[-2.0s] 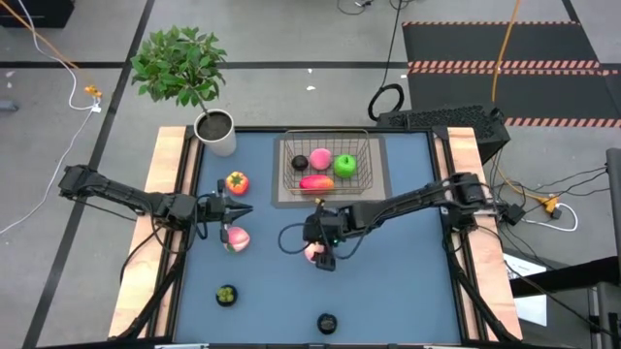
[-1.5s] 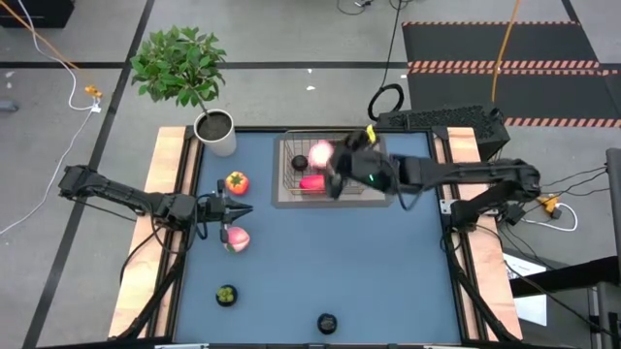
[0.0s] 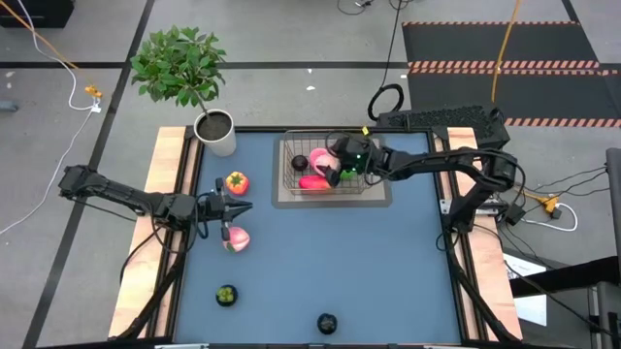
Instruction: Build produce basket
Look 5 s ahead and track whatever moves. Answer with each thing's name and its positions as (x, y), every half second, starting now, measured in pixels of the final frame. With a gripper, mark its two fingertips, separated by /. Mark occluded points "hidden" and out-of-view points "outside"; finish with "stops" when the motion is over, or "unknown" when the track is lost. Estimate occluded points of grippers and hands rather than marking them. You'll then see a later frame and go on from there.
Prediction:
dark mangosteen: (327, 324) (327, 324) (327, 324) (327, 324) (326, 323) (324, 319) (322, 316) (317, 268) (310, 190) (307, 160) hidden
robot's right gripper: (315, 163)/(328, 147) (314, 186)/(320, 166) (323, 271)/(323, 242) (322, 321)/(316, 293) (329, 342)/(321, 313) (328, 339)/(321, 313) (323, 328)/(319, 313) (301, 257)/(298, 240) (293, 150)/(297, 137) (294, 159)/(299, 144) (276, 157)/(282, 135)

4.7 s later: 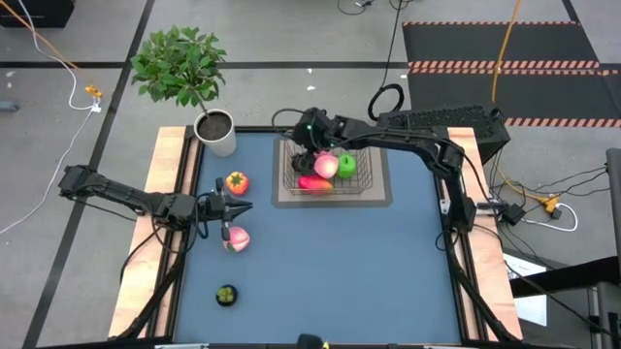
robot's right gripper: (290, 157)/(297, 139) (264, 172)/(267, 148) (245, 269)/(242, 242) (230, 304)/(225, 278) (224, 305)/(218, 278) (226, 313)/(220, 287) (227, 304)/(222, 284) (220, 302)/(215, 282) (223, 303)/(218, 291) (224, 297)/(221, 289) (234, 300)/(230, 293)

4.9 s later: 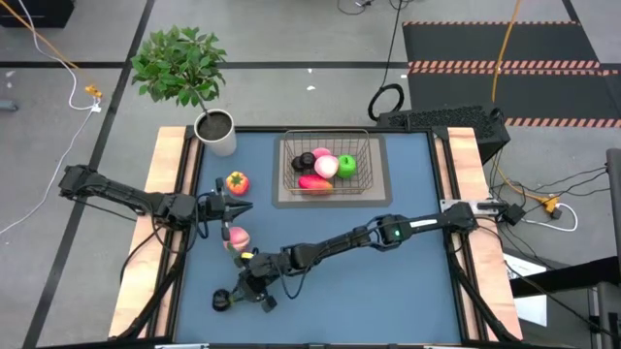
mangosteen with green cap: (222, 300) (223, 297) (224, 298) (224, 300) (224, 300) (224, 300) (225, 299) (225, 298) (230, 298) (258, 277) (307, 197)
robot's right gripper: (234, 301)/(231, 294) (232, 296)/(229, 287) (221, 312)/(213, 286) (223, 313)/(217, 286) (225, 310)/(219, 285) (229, 310)/(223, 289) (230, 304)/(227, 290) (230, 300)/(229, 293) (239, 301)/(238, 295) (265, 281)/(264, 276) (325, 180)/(327, 176)

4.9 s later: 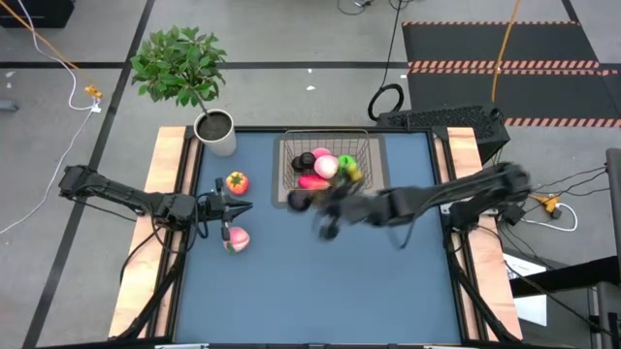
mangosteen with green cap: (299, 201) (341, 184) (348, 179) stops
robot's right gripper: (309, 198)/(311, 194) (360, 160)/(363, 157) (350, 166)/(357, 155) (344, 189)/(349, 176) (330, 217)/(332, 203) (284, 241)/(285, 226) (244, 255)/(245, 230) (234, 244)/(239, 219) (230, 243)/(234, 219) (232, 245)/(234, 226) (233, 247)/(234, 232)

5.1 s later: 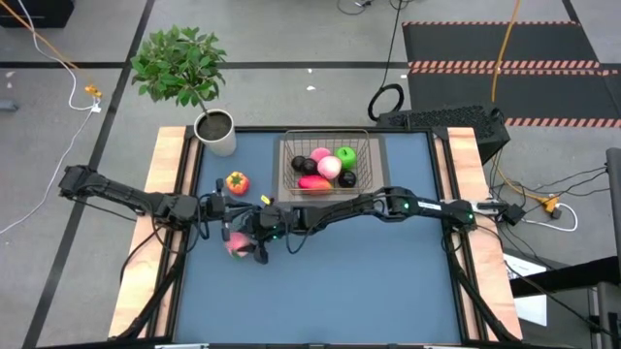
pink peach with leaf: (238, 244) (254, 261) (272, 248) (295, 213) (334, 166) (347, 157) (352, 172) (354, 165) stops
robot's right gripper: (236, 252)/(236, 237) (255, 277)/(250, 261) (266, 259)/(260, 242) (289, 231)/(288, 212) (336, 167)/(345, 150) (342, 162)/(351, 147) (340, 165)/(351, 146) (333, 207)/(339, 184) (312, 235)/(318, 208) (284, 222)/(286, 194) (282, 184)/(290, 156)

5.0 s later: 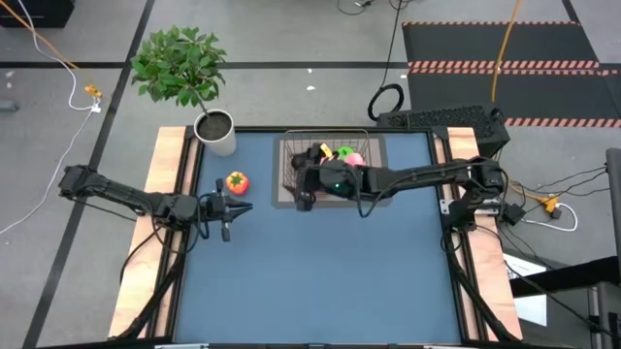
red-orange persimmon: (237, 183) (237, 183) (237, 183) (237, 183) (237, 183) (237, 183) (236, 182) (236, 177) (246, 171) (252, 169) (256, 169)
robot's left gripper: (252, 206)/(252, 208) (252, 204)/(252, 206) (250, 199)/(251, 201) (232, 181)/(233, 184) (231, 176)/(237, 188) (231, 181)/(243, 197) (225, 177)/(242, 192) (224, 173)/(242, 187) (226, 175)/(243, 188) (244, 180)/(252, 192) (250, 181)/(255, 189)
robot's right gripper: (282, 184)/(290, 156) (287, 209)/(288, 181) (271, 175)/(275, 149) (233, 176)/(240, 153) (241, 183)/(248, 160) (277, 191)/(279, 166) (327, 172)/(337, 149) (333, 171)/(343, 149) (333, 171)/(343, 149) (333, 172)/(343, 152) (338, 154)/(353, 135)

